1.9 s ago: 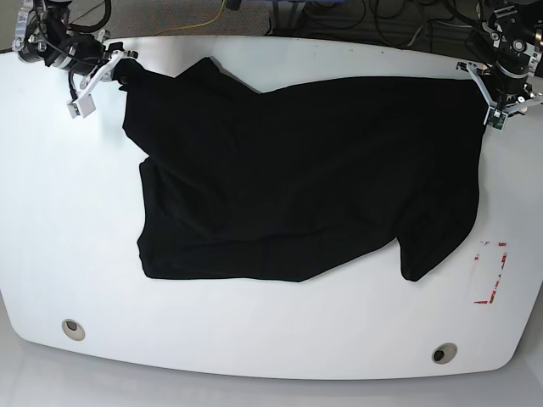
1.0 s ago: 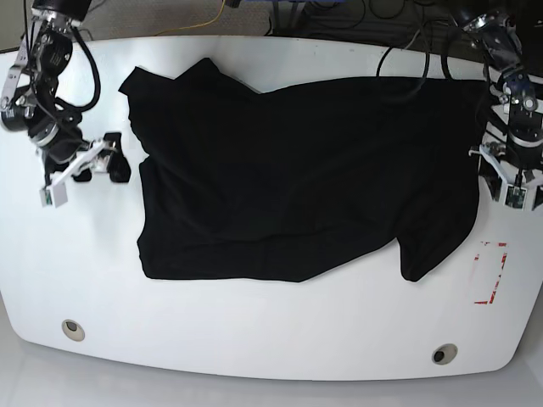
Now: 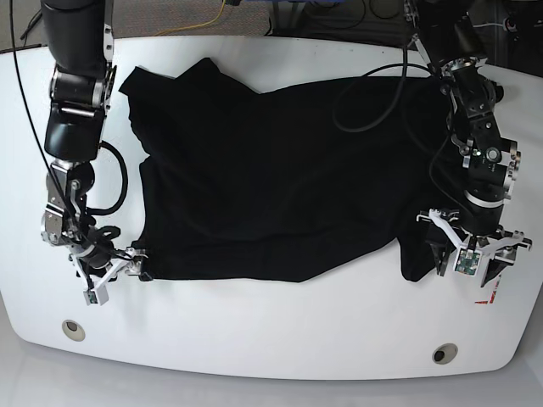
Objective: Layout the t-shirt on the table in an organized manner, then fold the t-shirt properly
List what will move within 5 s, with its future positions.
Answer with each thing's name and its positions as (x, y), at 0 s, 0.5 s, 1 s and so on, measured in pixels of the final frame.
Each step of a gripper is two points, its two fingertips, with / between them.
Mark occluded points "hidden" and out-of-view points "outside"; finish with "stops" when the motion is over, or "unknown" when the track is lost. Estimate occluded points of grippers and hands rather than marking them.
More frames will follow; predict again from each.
black t-shirt: (306, 172) (306, 172) (306, 172) (307, 172) (307, 172) (280, 172) (261, 177) (257, 179) (247, 183) stops
robot's left gripper: (482, 286)/(447, 277) (481, 279)/(446, 270) (481, 270)/(447, 261) (485, 266)/(451, 257) (489, 265)/(456, 256) (486, 257)/(453, 247) (480, 258)/(446, 248) (471, 259)/(438, 248) stops
robot's right gripper: (150, 279)/(119, 279) (159, 280)/(130, 278) (170, 268)/(141, 265) (179, 262)/(156, 259) (174, 256)/(172, 256) (129, 245)/(127, 244) (120, 240)/(118, 240) (111, 246)/(109, 245) (100, 269)/(98, 269) (109, 271)/(81, 269) (98, 251)/(57, 255)

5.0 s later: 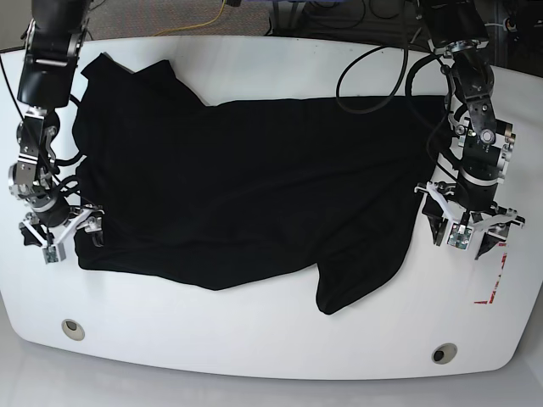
black t-shirt: (246, 183) (246, 183) (246, 183) (246, 183) (245, 181) (245, 172) (247, 167) (249, 162) stops
robot's left gripper: (473, 258)/(440, 247) (476, 248)/(443, 238) (479, 245)/(446, 236) (478, 237)/(445, 228) (477, 236)/(444, 226) (477, 236)/(444, 226) (477, 236)/(444, 226) (477, 233)/(445, 223) (480, 228)/(448, 217) (476, 207)/(445, 195) (473, 194)/(443, 182)
robot's right gripper: (95, 249)/(54, 253) (93, 205)/(50, 205) (106, 166)/(62, 166) (110, 135)/(70, 130) (105, 128)/(80, 124) (99, 112)/(97, 112) (125, 82)/(123, 82) (119, 77)/(117, 77) (133, 72)/(91, 71) (122, 87)/(79, 87) (101, 121)/(58, 122)

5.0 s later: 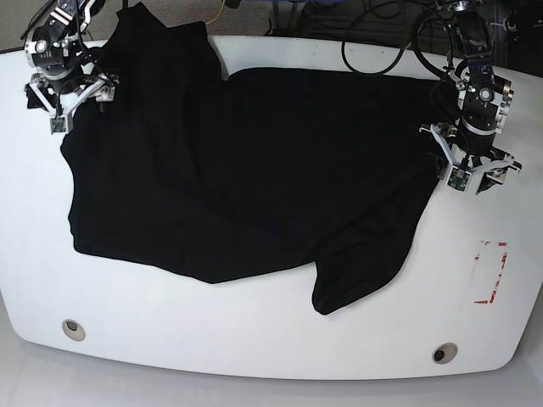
black t-shirt: (249, 160) (249, 160) (249, 160) (249, 160) (249, 160) (252, 157) (262, 140) (271, 123) (264, 117) stops
robot's left gripper: (474, 194)/(444, 182) (438, 191)/(410, 178) (416, 189)/(405, 184) (416, 167)/(406, 162) (415, 163)/(415, 162) (419, 149)/(419, 149) (443, 126)/(443, 126) (460, 104)/(460, 104) (481, 143)/(459, 135) (499, 202)/(474, 194) (480, 239)/(454, 233)
robot's right gripper: (103, 117)/(59, 118) (119, 155)/(75, 158) (127, 164)/(92, 165) (129, 160)/(98, 161) (117, 157)/(117, 157) (120, 145)/(120, 145) (116, 124)/(116, 124) (112, 104)/(111, 104) (98, 119)/(98, 119) (87, 172)/(79, 173) (84, 201)/(60, 200)

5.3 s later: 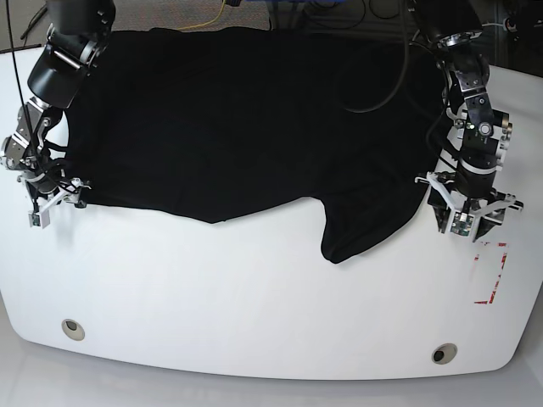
robot's left gripper: (470, 242)/(443, 234) (470, 241)/(443, 233) (465, 234)/(440, 226) (434, 243)/(410, 234) (394, 258)/(370, 247) (379, 255)/(357, 245) (374, 252)/(363, 247) (373, 248)/(373, 247) (382, 256)/(382, 256) (389, 259)/(363, 248) (369, 267)/(336, 250)
robot's right gripper: (82, 204)/(60, 200) (92, 196)/(72, 191) (95, 191)/(89, 190) (96, 192)/(92, 191) (100, 194)/(96, 193) stops

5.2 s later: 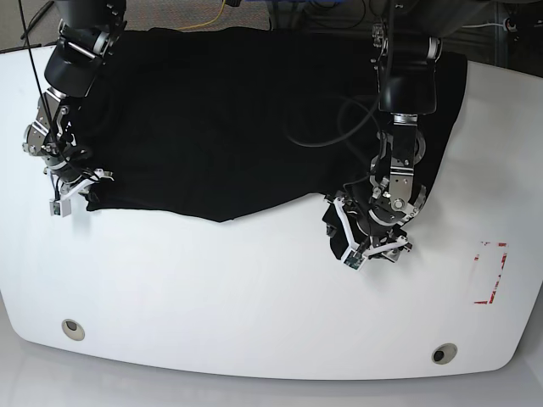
robot's left gripper: (362, 259)/(330, 241) (354, 251)/(324, 232) (359, 253)/(335, 237) (365, 255)/(345, 243) (370, 256)/(351, 243) (375, 258)/(355, 246) (388, 273)/(359, 257) (386, 265)/(358, 249) (389, 267)/(361, 251) (391, 269)/(377, 263) (385, 256)/(384, 256)

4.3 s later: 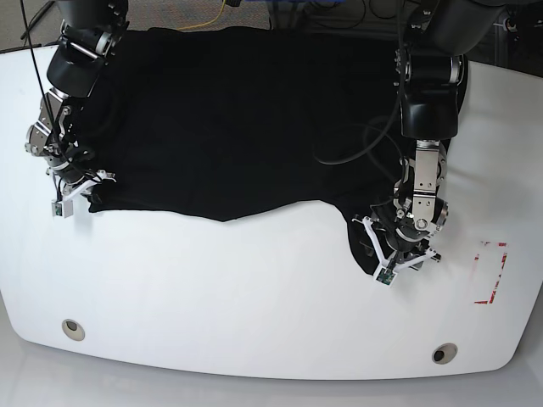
robot's left gripper: (391, 267)/(369, 257) (383, 256)/(381, 255) (391, 259)/(391, 259) (400, 264)/(395, 262) (413, 267)/(395, 261) (408, 274)/(390, 269) (402, 265)/(384, 260) (401, 266)/(372, 258) (396, 264)/(367, 254) (394, 269)/(364, 259) (389, 259)/(360, 249)

